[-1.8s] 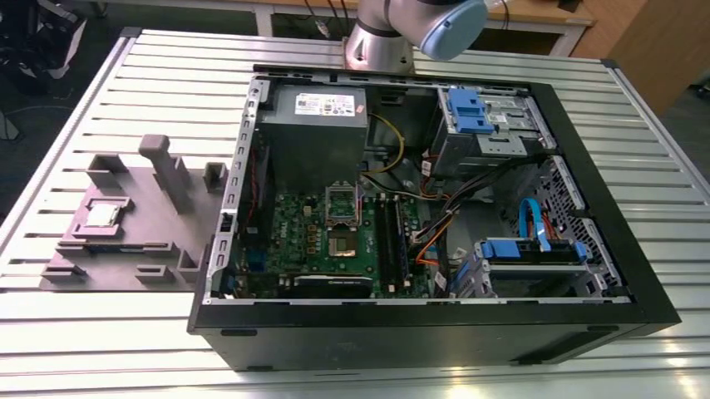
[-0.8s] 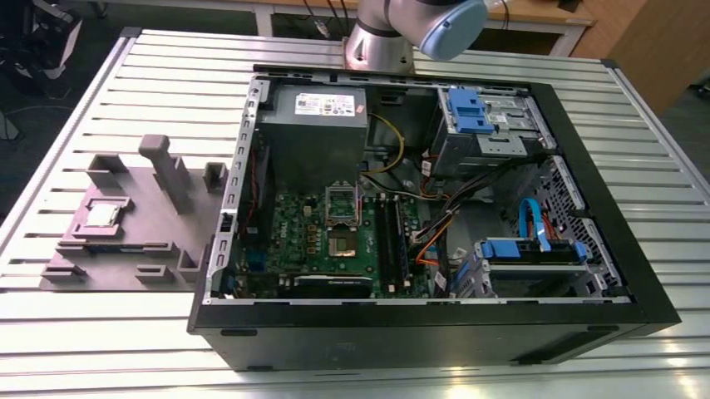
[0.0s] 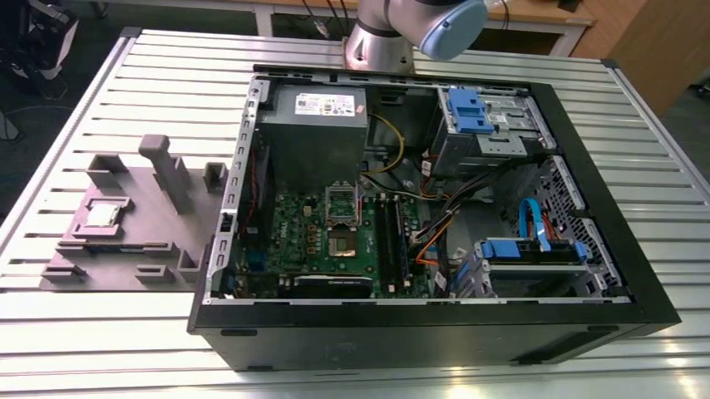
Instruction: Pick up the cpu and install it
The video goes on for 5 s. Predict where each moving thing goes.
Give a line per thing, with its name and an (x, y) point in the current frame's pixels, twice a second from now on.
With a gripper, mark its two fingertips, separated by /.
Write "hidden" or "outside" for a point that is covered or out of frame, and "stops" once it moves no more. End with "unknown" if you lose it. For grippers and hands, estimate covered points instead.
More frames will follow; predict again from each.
gripper: (59, 105)/(59, 105) (58, 105)/(58, 105) (56, 105)/(56, 105) (54, 106)/(54, 105) (52, 106)/(52, 106) (50, 106)/(50, 106) (49, 106)/(48, 106) (47, 106)/(47, 106) stops

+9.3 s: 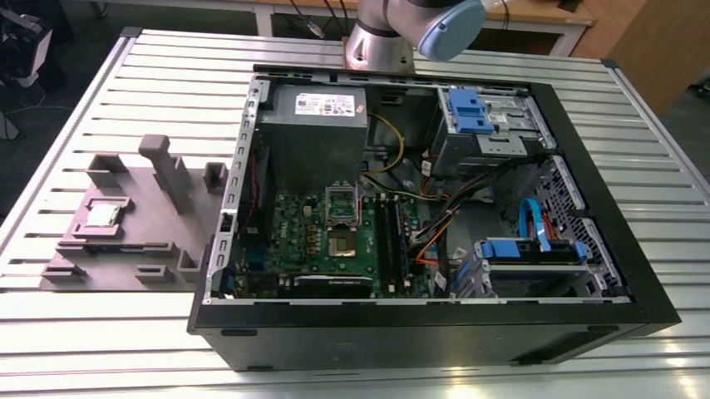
gripper: (38, 112)/(38, 112) (39, 113)/(39, 113) (40, 116)/(40, 116) (40, 116)/(40, 116) (41, 117)/(41, 117) (41, 118)/(41, 118) (42, 119)/(42, 119) (42, 119)/(42, 119) (42, 119)/(42, 119) (44, 121)/(43, 121) (48, 126)/(48, 126)

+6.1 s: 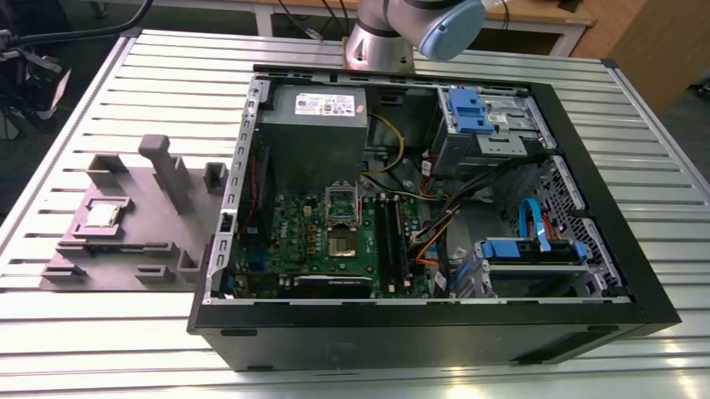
gripper: (55, 141)/(55, 141) (57, 149)/(57, 149) (58, 155)/(57, 155) (60, 161)/(60, 161) (61, 164)/(61, 164) (65, 169)/(64, 169) (69, 174)/(68, 174) (72, 179)/(72, 179) (76, 184)/(76, 184) stops

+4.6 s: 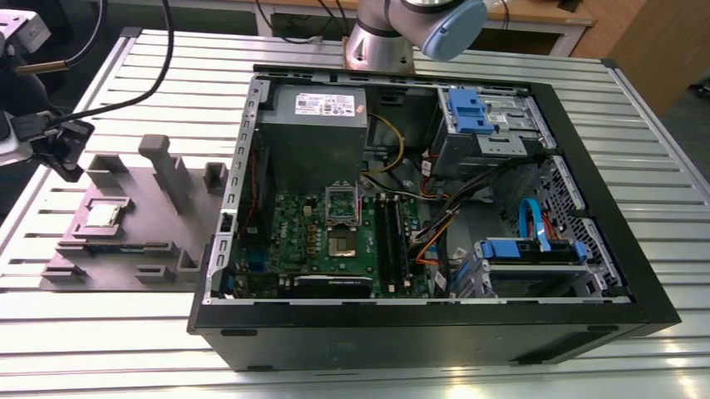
gripper: (79, 188)/(79, 188) (79, 188)/(79, 188) (82, 188)/(82, 188) (82, 189)/(82, 189) (82, 191)/(82, 191) (82, 193)/(82, 193) (82, 196)/(82, 196) (85, 200)/(85, 200) (89, 202)/(89, 202) (92, 206)/(92, 206) (94, 208)/(94, 208)

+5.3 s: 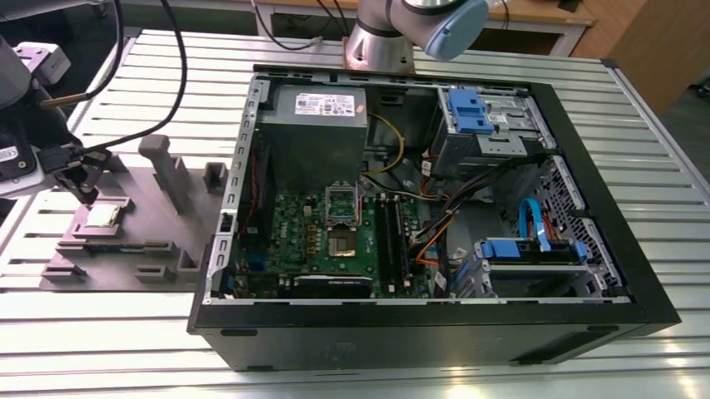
gripper: (95, 209)/(95, 209) (97, 211)/(97, 211) (98, 212)/(98, 212) (98, 214)/(98, 214) (99, 216)/(99, 216) (101, 217)/(101, 217) stops

